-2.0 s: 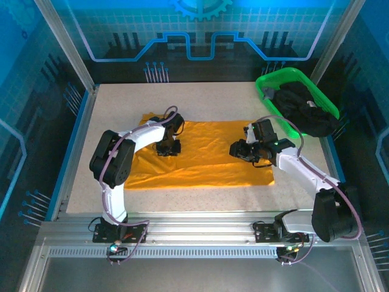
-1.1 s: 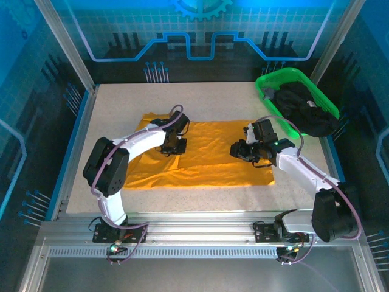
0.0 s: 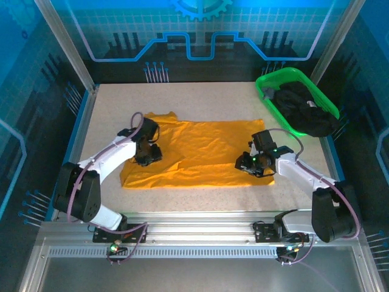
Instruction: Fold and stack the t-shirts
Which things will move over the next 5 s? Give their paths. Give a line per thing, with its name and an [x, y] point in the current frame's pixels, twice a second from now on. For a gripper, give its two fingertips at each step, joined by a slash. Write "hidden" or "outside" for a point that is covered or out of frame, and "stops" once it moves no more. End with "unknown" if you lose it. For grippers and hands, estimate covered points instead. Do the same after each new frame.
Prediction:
orange t-shirt: [196, 154] [191, 154] [184, 156] stops
robot's left gripper: [153, 162]/[157, 160] [138, 175]/[140, 172] [124, 158]/[128, 152] [127, 117]/[131, 111] [133, 113]/[138, 109] [134, 117]/[140, 112] [127, 119]/[133, 115] [131, 121]/[134, 118] [132, 119]/[133, 118] [133, 117]/[134, 116] [134, 117]/[135, 115]
robot's right gripper: [237, 167]/[241, 169] [235, 176]/[239, 178] [222, 168]/[228, 170] [216, 128]/[222, 130] [214, 129]/[220, 131] stops

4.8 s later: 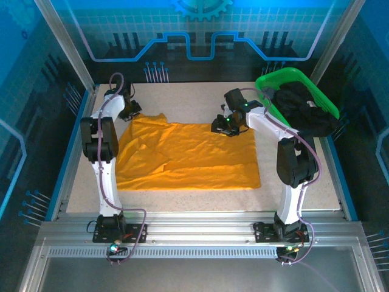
robot's left gripper: [133, 117]/[135, 116] [134, 117]/[136, 116] [129, 118]/[135, 116] [131, 116]/[134, 115] [131, 117]/[134, 116] [131, 117]/[134, 116] [133, 118]/[133, 118] [135, 113]/[135, 113] [136, 114]/[136, 114] [141, 107]/[141, 107] [144, 107]/[144, 107]
robot's right gripper: [213, 132]/[219, 134] [213, 132]/[219, 134] [213, 132]/[219, 134] [213, 133]/[219, 134] [213, 133]/[219, 135] [213, 133]/[219, 134] [214, 132]/[220, 134] [216, 131]/[222, 133] [230, 124]/[236, 126] [246, 122]/[252, 125] [247, 123]/[252, 124]

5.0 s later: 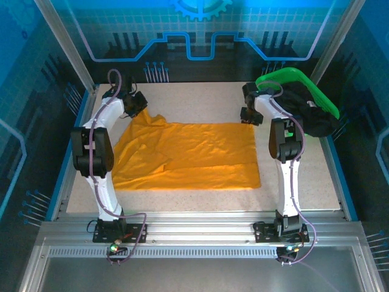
orange t-shirt: [183, 155] [183, 155] [183, 157] [184, 160] [184, 164] stops
robot's left gripper: [144, 107]/[144, 107] [141, 104]/[141, 104] [126, 114]/[126, 114] [115, 144]/[115, 144] [116, 165]/[116, 165] [115, 172]/[115, 171] [118, 179]/[118, 179] [119, 182]/[119, 182] [120, 178]/[120, 178] [125, 173]/[125, 173] [130, 178]/[130, 178]
robot's right gripper: [246, 123]/[252, 124] [248, 122]/[248, 122] [249, 119]/[249, 119] [253, 137]/[253, 137] [252, 148]/[252, 148] [255, 151]/[255, 151] [254, 154]/[258, 154] [252, 153]/[257, 154] [246, 153]/[251, 154] [243, 147]/[247, 149] [243, 148]/[248, 149]

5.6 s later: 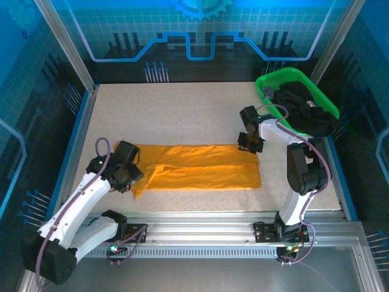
orange t-shirt: [184, 167] [184, 167] [184, 167] [184, 166] [185, 158] [188, 151] stops
robot's left gripper: [127, 184]/[136, 176] [113, 157]/[117, 150] [115, 148]/[120, 140] [112, 148]/[112, 148] [114, 141]/[114, 141] [107, 138]/[113, 130] [152, 142]/[159, 136] [153, 152]/[161, 148] [161, 155]/[164, 153] [168, 160]/[172, 158] [168, 168]/[175, 165]
robot's right gripper: [243, 150]/[248, 151] [238, 149]/[242, 151] [237, 152]/[242, 153] [240, 151]/[245, 152] [239, 138]/[243, 140] [238, 127]/[246, 129] [213, 125]/[222, 127] [214, 129]/[224, 132] [213, 130]/[222, 132] [212, 132]/[221, 134] [213, 137]/[222, 139]

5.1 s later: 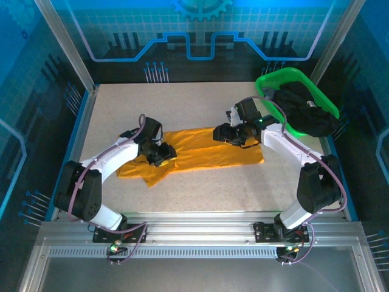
robot's left gripper: [168, 162]/[174, 158] [173, 160]/[179, 157] [170, 160]/[178, 157] [130, 160]/[137, 154] [131, 164]/[138, 158] [135, 165]/[137, 164] [135, 162]/[135, 162] [134, 146]/[134, 145] [131, 141]/[131, 140] [126, 146]/[129, 144] [132, 146]/[136, 141]
robot's right gripper: [214, 138]/[222, 141] [214, 138]/[222, 141] [213, 139]/[222, 141] [195, 141]/[202, 143] [193, 142]/[201, 143] [193, 141]/[200, 143] [192, 141]/[200, 142] [193, 141]/[201, 143] [194, 141]/[202, 143] [206, 139]/[214, 141] [237, 133]/[239, 133]

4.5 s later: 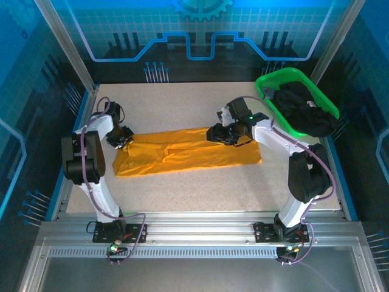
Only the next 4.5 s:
orange t-shirt: [187, 151] [193, 151] [199, 150] [205, 150] [208, 147] [208, 147] [208, 147] [209, 148] [209, 150] [209, 152]
robot's left gripper: [126, 146]/[129, 143] [133, 146]/[137, 141] [145, 148]/[149, 143] [184, 112]/[188, 107] [209, 104]/[213, 98] [184, 127]/[191, 121] [168, 198]/[178, 192] [179, 206]/[189, 201] [182, 203]/[182, 203] [176, 203]/[184, 200]
robot's right gripper: [207, 139]/[214, 141] [238, 133]/[240, 133] [245, 141]/[247, 141] [231, 184]/[234, 183] [212, 179]/[218, 181] [233, 191]/[243, 194] [229, 190]/[234, 191] [230, 195]/[230, 195] [232, 202]/[232, 202] [231, 206]/[231, 206]

